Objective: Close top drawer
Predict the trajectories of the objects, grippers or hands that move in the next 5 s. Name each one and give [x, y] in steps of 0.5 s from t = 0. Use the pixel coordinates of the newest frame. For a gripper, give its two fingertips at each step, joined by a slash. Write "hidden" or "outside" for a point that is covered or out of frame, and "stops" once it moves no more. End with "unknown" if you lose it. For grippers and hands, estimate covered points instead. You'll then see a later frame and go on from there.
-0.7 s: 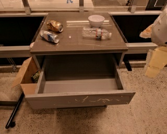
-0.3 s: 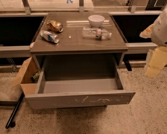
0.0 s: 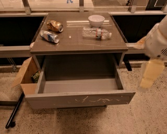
scratched gray drawer: [80, 82] [80, 82] [80, 82] [80, 82] [80, 82] [80, 82] [80, 82] [80, 82] [80, 81] [80, 77] [80, 74]
robot gripper: [134, 47]/[142, 90] [124, 66]/[131, 109] [117, 84]/[123, 113] [114, 97]/[117, 109] [112, 103]/[115, 106] [108, 106]/[110, 109] [105, 104]/[108, 107] [104, 102]/[107, 107] [105, 99]/[108, 112] [105, 92]/[109, 118] [105, 89]/[108, 115]

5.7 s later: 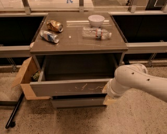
scratched gray drawer: [80, 74] [80, 73] [80, 72] [80, 70] [80, 70] [79, 67] [79, 65] [79, 64] [79, 63] stops
robot gripper: [103, 92]/[105, 104] [101, 90]/[103, 93] [100, 87]/[102, 89] [100, 86]/[102, 89] [99, 86]/[102, 89] [99, 76]/[105, 99] [98, 72]/[105, 100] [97, 70]/[103, 95] [95, 72]/[99, 83] [95, 71]/[99, 84] [96, 69]/[102, 90]

